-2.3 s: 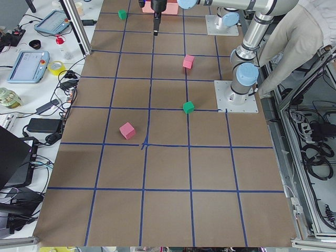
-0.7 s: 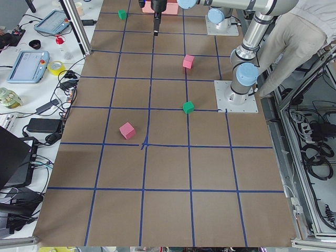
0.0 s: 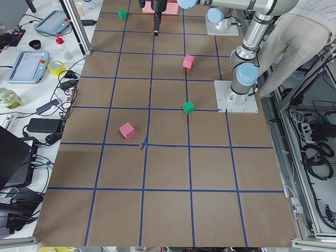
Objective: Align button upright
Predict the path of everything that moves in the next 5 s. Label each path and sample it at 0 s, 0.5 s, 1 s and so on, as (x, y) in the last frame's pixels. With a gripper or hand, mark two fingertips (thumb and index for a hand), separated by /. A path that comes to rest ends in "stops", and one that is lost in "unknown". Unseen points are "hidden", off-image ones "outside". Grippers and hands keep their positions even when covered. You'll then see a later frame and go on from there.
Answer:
human hand on the left: outside outside outside outside outside outside outside outside outside (285, 57)/(282, 59) (294, 81)/(291, 83)
human hand on the right: outside outside outside outside outside outside outside outside outside (329, 9)/(322, 16) (333, 24)/(328, 30)
robot's right gripper: outside (155, 4)/outside (155, 5)/outside (155, 5)/outside (155, 5)/outside (157, 6)/(157, 1) (158, 6)/(158, 1) (160, 5)/(160, 2) (160, 3)/(160, 0) outside outside

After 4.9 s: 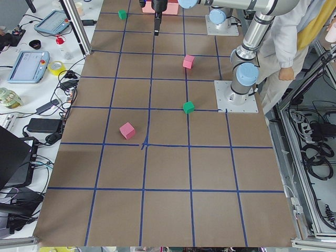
yellow-capped push button: hidden hidden hidden (147, 40) (149, 45) (151, 49) (153, 54) stops
human hand on the left: (294, 78)/(291, 80) (295, 100)/(291, 102) (295, 122)/(292, 125) (296, 144)/(292, 148) outside outside outside outside outside outside outside
robot's left gripper: (156, 36)/(157, 26) (156, 36)/(157, 26) (156, 36)/(157, 26) (156, 36)/(157, 26) (156, 36)/(157, 26) (156, 36)/(157, 26) (156, 36)/(157, 26) (156, 36)/(157, 26) (156, 35)/(157, 25) (154, 33)/(155, 23) (151, 31)/(152, 21)
robot's right gripper: outside outside (146, 21)/(146, 19) (146, 42)/(146, 40) (149, 54)/(149, 51) (150, 56)/(150, 53) (152, 56)/(152, 53) (154, 56)/(153, 54) (153, 55)/(153, 52) (151, 43)/(150, 38) (152, 9)/(150, 4)

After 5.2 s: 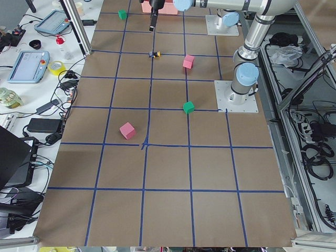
robot's left gripper: (151, 32)/(151, 22) (153, 36)/(153, 27) (155, 41)/(153, 32) (157, 49)/(156, 40) (158, 55)/(157, 46) (157, 56)/(156, 48) (156, 58)/(155, 52) (156, 59)/(155, 54) (155, 56)/(154, 52) (154, 54)/(154, 51) (153, 51)/(152, 48)

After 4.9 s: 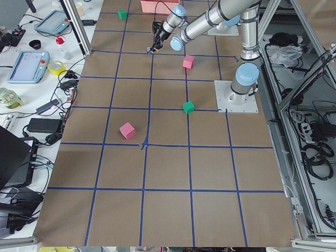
robot's left gripper: (153, 51)/(153, 48) (155, 45)/(153, 42) (157, 45)/(154, 42) (153, 47)/(150, 45) (154, 48)/(151, 47) (156, 50)/(153, 49) (156, 49)/(147, 43) (156, 37)/(147, 30) (164, 33)/(159, 23) (163, 30)/(164, 20) (156, 35)/(158, 25)

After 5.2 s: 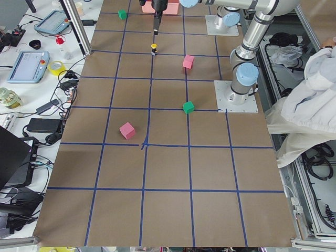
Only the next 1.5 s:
human hand on the right: (322, 45)/(329, 39) (323, 37)/(329, 33) (324, 29)/(329, 27) (324, 23)/(329, 22)

